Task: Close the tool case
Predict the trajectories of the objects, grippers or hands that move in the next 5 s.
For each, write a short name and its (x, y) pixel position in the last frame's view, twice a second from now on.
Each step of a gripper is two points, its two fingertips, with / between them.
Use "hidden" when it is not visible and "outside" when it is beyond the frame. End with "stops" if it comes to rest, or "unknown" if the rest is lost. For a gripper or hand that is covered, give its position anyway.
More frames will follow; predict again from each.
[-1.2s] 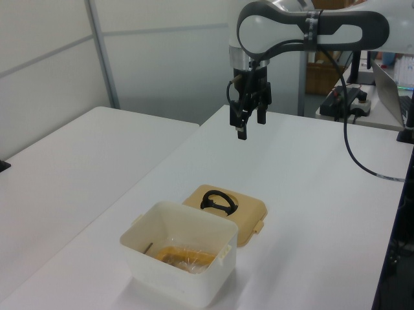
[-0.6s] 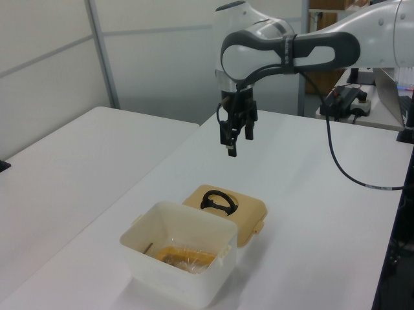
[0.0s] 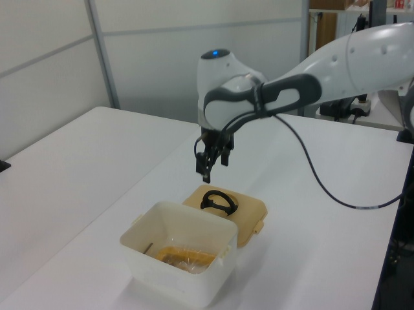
tan lid with black handle: (221, 214) (221, 214) (221, 214) (221, 214) (220, 208) (229, 179) (216, 178) (199, 211) (187, 226) (177, 233) (179, 231)
gripper: (224, 167)/(208, 182) (218, 188)/(202, 204) (221, 194)/(208, 207) (221, 196)/(216, 202) (219, 198)/(217, 200) (230, 157)/(228, 159) (219, 151)/(217, 153) (199, 189)/(197, 191) (179, 214)/(177, 216) (175, 209)/(172, 211) (175, 209)/(173, 211)

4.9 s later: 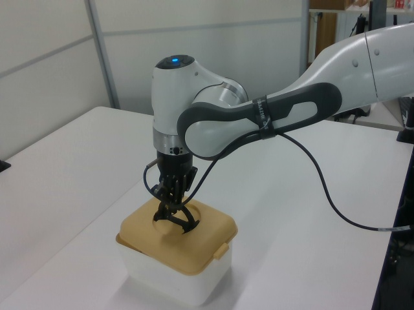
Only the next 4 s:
gripper: (176, 209)/(173, 211) (181, 211)/(172, 219) (195, 188)/(173, 205) (230, 143)/(210, 159) (251, 123)/(232, 137) (260, 113)/(240, 126) (260, 113)/(240, 127) (258, 115)/(239, 129) (257, 118)/(237, 131)

